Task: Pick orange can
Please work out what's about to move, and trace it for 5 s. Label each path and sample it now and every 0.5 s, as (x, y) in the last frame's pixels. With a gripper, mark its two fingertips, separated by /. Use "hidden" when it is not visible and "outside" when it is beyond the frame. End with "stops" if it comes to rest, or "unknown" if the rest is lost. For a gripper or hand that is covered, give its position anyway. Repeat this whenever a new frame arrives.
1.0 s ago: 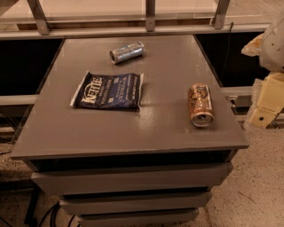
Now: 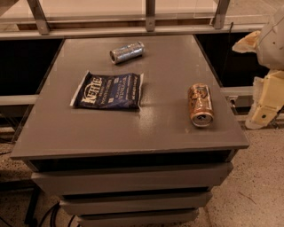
robot gripper: (233, 49)/(248, 127) (216, 50)/(247, 126) (199, 54)/(243, 126) (184, 56)/(238, 122) (174, 59)/(234, 117) (168, 62)/(231, 113) (166, 67)/(229, 113) (165, 74)/(227, 116) (164, 79)/(226, 118) (165, 83)/(223, 119) (170, 92)/(216, 118)

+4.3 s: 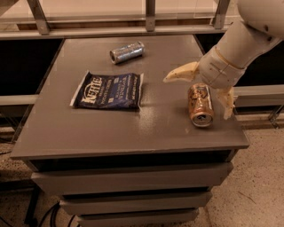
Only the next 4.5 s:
orange can: (201, 105) (198, 105) (196, 105) (195, 104) (194, 104) (194, 103) (193, 97) (192, 87) (191, 75) (189, 64)
robot gripper: (163, 81)/(225, 119) (168, 89)/(219, 118) (173, 97)/(212, 118) (176, 102)/(207, 118) (178, 102)/(206, 117) (180, 102)/(206, 116) (180, 96)/(205, 110) (178, 85)/(204, 101) (177, 73)/(202, 89) (175, 62)/(201, 77)

